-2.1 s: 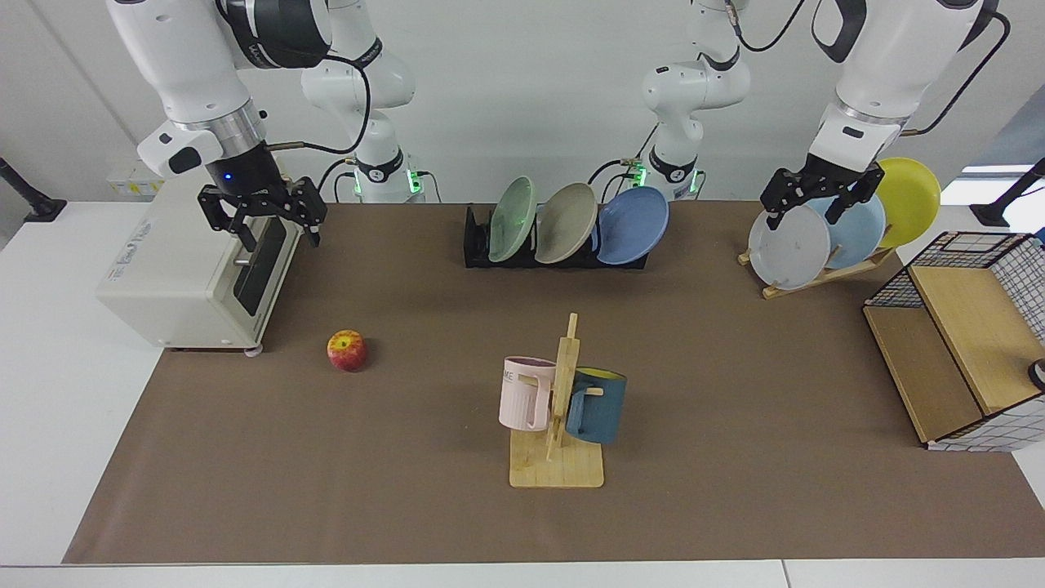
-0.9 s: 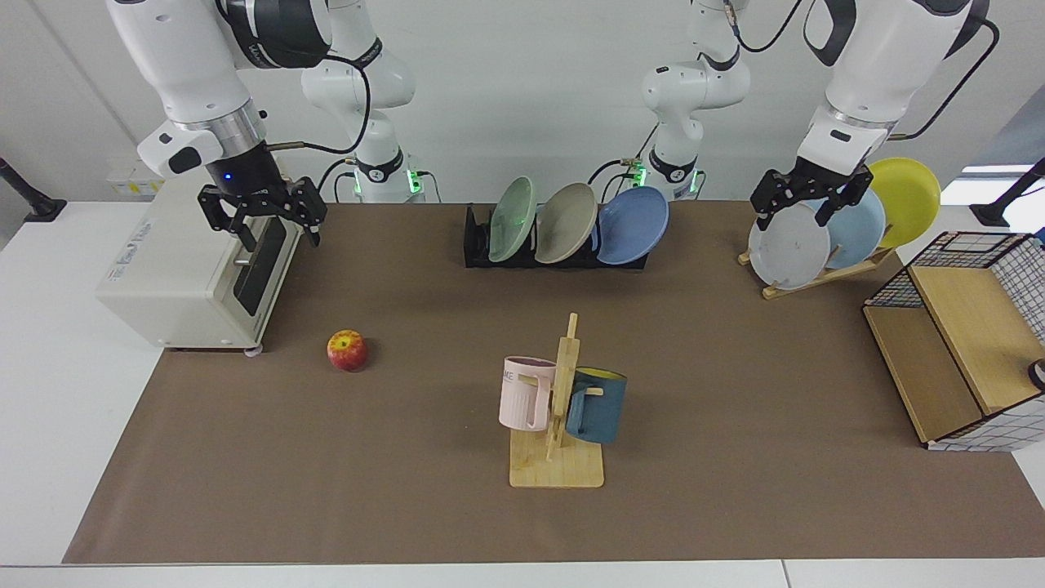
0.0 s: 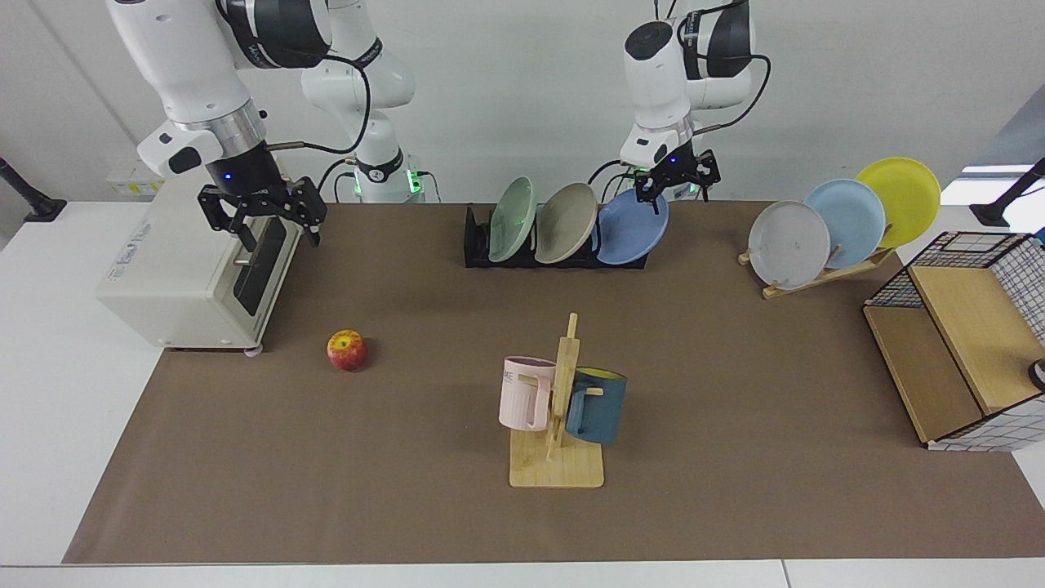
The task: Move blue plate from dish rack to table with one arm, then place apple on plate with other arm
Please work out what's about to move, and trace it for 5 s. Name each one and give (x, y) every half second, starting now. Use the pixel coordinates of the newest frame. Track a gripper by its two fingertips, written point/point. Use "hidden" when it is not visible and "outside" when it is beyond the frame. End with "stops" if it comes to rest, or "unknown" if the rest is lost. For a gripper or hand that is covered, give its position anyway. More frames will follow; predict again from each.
blue plate: (632, 225) (632, 225) (632, 225) (632, 225) (633, 224) (635, 219) (665, 240) (607, 287) (553, 315) (549, 325) (553, 325)
robot's left gripper: (659, 213)/(704, 201) (658, 217)/(702, 205) (649, 218)/(691, 208) (642, 222)/(681, 214) (657, 222)/(665, 221) (665, 208)/(669, 207) (703, 223)/(708, 221) (651, 280)/(655, 279) (591, 313)/(594, 312) (588, 318)/(596, 317) (597, 319)/(636, 314)
robot's right gripper: (257, 250)/(316, 246) (257, 250)/(316, 246) (257, 250)/(316, 246) (257, 250)/(316, 246) (257, 250)/(316, 246) (257, 250)/(316, 246) (264, 257)/(321, 254) (306, 314)/(355, 312) (312, 332)/(358, 330) (322, 359)/(367, 357) (326, 362)/(370, 361)

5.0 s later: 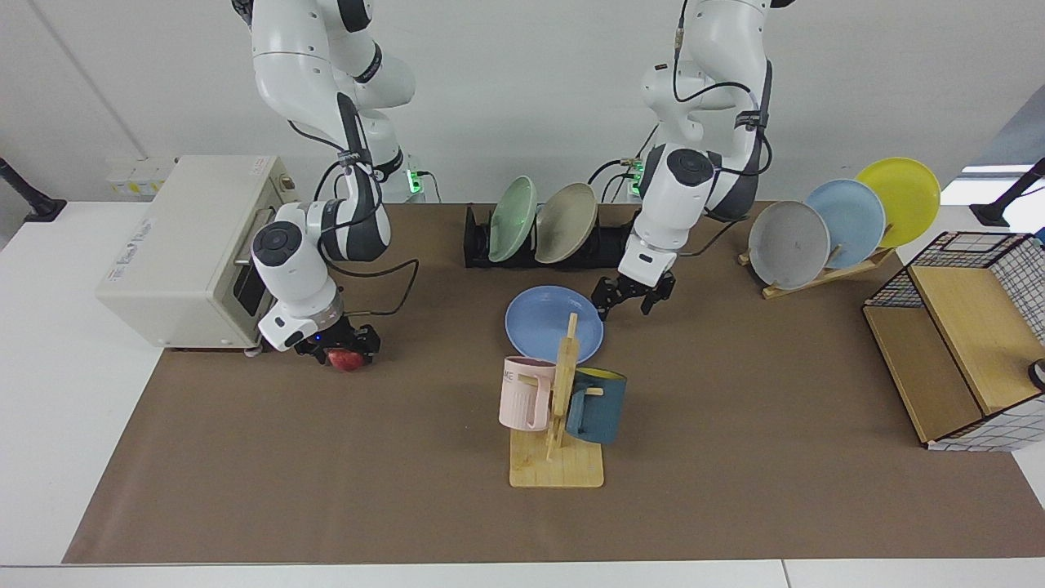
red apple: (346, 350) (345, 351) (348, 338) (376, 309) (456, 289) (512, 298) (542, 315) (550, 319) stops
robot's left gripper: (600, 319)/(639, 314) (685, 281)/(733, 274) (741, 249)/(792, 242) (746, 241)/(797, 237) (741, 242)/(792, 238) stops
robot's right gripper: (326, 362)/(370, 361) (335, 364)/(367, 364) (331, 351)/(365, 350) (363, 323)/(398, 323) (444, 295)/(477, 299) (503, 300)/(535, 306) (529, 326)/(560, 333) (533, 325)/(565, 333) (527, 304)/(571, 313) (451, 315)/(502, 316) (344, 328)/(399, 323)

